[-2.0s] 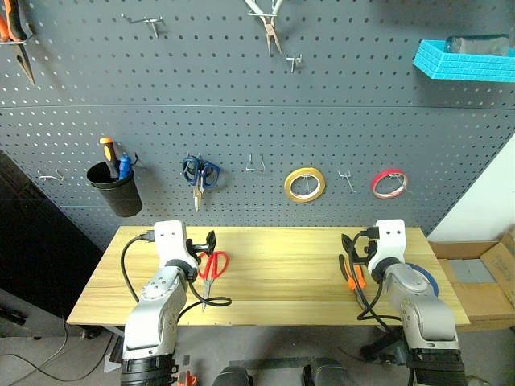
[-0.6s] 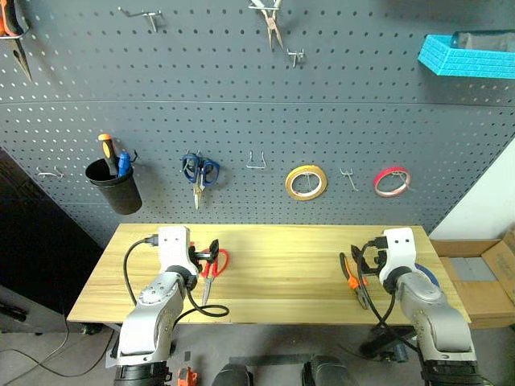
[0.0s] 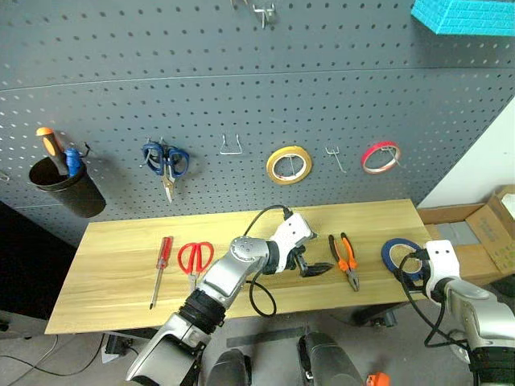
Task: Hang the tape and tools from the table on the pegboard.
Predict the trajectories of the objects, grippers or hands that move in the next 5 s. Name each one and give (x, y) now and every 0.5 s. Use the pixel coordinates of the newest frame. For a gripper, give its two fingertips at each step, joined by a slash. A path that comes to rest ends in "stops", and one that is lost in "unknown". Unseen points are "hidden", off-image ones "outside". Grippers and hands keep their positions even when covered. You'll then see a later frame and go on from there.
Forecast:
blue tape roll: (404, 258) (406, 248) (410, 246) (414, 248) (376, 216) (344, 180) (340, 183) (330, 175) (336, 166) (340, 163) (344, 162)
orange and black pliers: (345, 260) (348, 250) (349, 249) (352, 250) (344, 256) (348, 269) (349, 272) (342, 263) (348, 258) (350, 254) (351, 252)
red-handled scissors: (195, 268) (191, 260) (191, 257) (195, 256) (193, 266) (200, 279) (203, 281) (197, 271) (195, 265) (195, 261) (196, 259)
red-handled screwdriver: (162, 268) (156, 260) (157, 258) (160, 256) (160, 267) (171, 275) (173, 275) (166, 270) (162, 264) (161, 260) (162, 258)
left gripper: (334, 265)/(316, 235) (345, 273)/(331, 240) (348, 271)/(333, 238) (354, 264)/(339, 230) (313, 256)/(292, 230) (284, 236)/(257, 219) (290, 233)/(263, 216) (272, 295)/(251, 269) (269, 300)/(248, 274) (269, 300)/(246, 274) (273, 298)/(248, 273)
right gripper: (398, 272)/(426, 256) (385, 254)/(418, 244) (394, 249)/(416, 244) (400, 254)/(408, 253) (358, 232)/(364, 226) (323, 203)/(335, 195) (320, 211)/(341, 194) (335, 279)/(364, 268) (335, 264)/(364, 257) (338, 257)/(362, 253) (348, 258)/(358, 256)

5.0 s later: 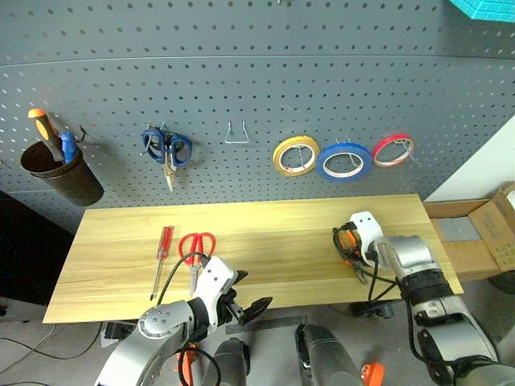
blue tape roll: (344, 162) (362, 166) (371, 179) (365, 182) (373, 168) (368, 165) (363, 162) (357, 159) (356, 160) (355, 162) (352, 171)
orange and black pliers: (351, 252) (301, 186) (278, 87) (254, 74) (253, 91) (251, 97) (249, 102) (247, 106) (245, 109) (244, 112) (249, 124)
red-handled scissors: (196, 259) (205, 253) (215, 257) (214, 257) (212, 247) (208, 247) (204, 247) (201, 248) (206, 248) (210, 248) (206, 215)
red-handled screwdriver: (162, 258) (171, 250) (183, 253) (183, 254) (178, 241) (174, 242) (170, 244) (167, 244) (167, 246) (167, 248) (171, 253)
left gripper: (273, 298)/(248, 273) (241, 263)/(207, 248) (227, 213)/(186, 203) (226, 187)/(187, 177) (233, 188)/(196, 176) (224, 211)/(187, 203) (216, 235)/(178, 230) (208, 256)/(170, 253) (208, 258)/(185, 256) (208, 260)/(201, 258) (201, 230)/(195, 228)
right gripper: (348, 258)/(358, 256) (296, 198)/(309, 193) (264, 106)/(284, 103) (240, 90)/(262, 87) (241, 105)/(266, 94) (249, 162)/(268, 141) (256, 220)/(271, 188) (263, 276)/(270, 232) (266, 277)/(272, 236) (269, 279)/(274, 239) (275, 243)/(291, 206)

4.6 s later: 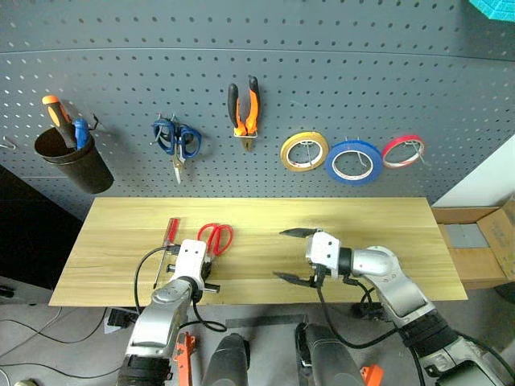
blue tape roll: (354, 162) (352, 173) (350, 182) (349, 182) (347, 181) (347, 179) (355, 167) (359, 159) (363, 156) (366, 170) (363, 170)
orange and black pliers: (244, 113) (251, 127) (256, 138) (255, 138) (252, 138) (250, 135) (250, 117) (247, 105) (248, 99) (263, 117) (261, 119)
red-handled scissors: (212, 249) (204, 206) (196, 174) (187, 180) (194, 180) (192, 170) (180, 156) (171, 148) (169, 144) (192, 152) (194, 154)
red-handled screwdriver: (167, 249) (172, 255) (177, 260) (177, 260) (174, 262) (174, 260) (169, 253) (163, 252) (142, 223) (64, 80) (65, 81)
left gripper: (209, 261)/(203, 259) (199, 223)/(193, 221) (189, 194)/(183, 192) (183, 201)/(177, 199) (195, 211)/(183, 208) (202, 259)/(163, 256) (185, 250)/(157, 247) (175, 246)/(157, 243) (152, 212)/(141, 209) (76, 61)/(55, 53) (68, 56)/(53, 54)
right gripper: (273, 273)/(279, 233) (276, 235)/(294, 200) (279, 205)/(307, 173) (284, 205)/(310, 175) (283, 211)/(307, 180) (276, 242)/(295, 206) (249, 246)/(264, 206) (249, 242)/(265, 203) (246, 228)/(264, 190) (231, 171)/(259, 139) (228, 151)/(260, 123)

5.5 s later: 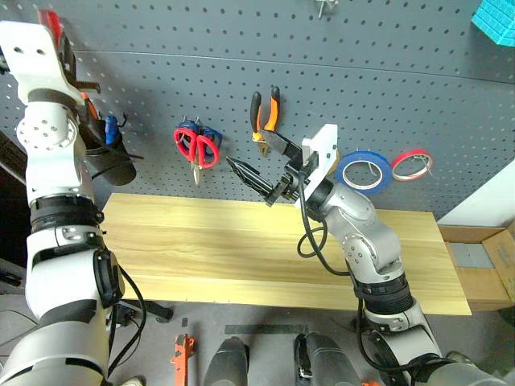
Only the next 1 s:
red-handled screwdriver: (64, 61) (68, 76) (76, 99)
left gripper: (64, 31)/(48, 31) (68, 46)/(45, 48) (75, 68)/(44, 71)

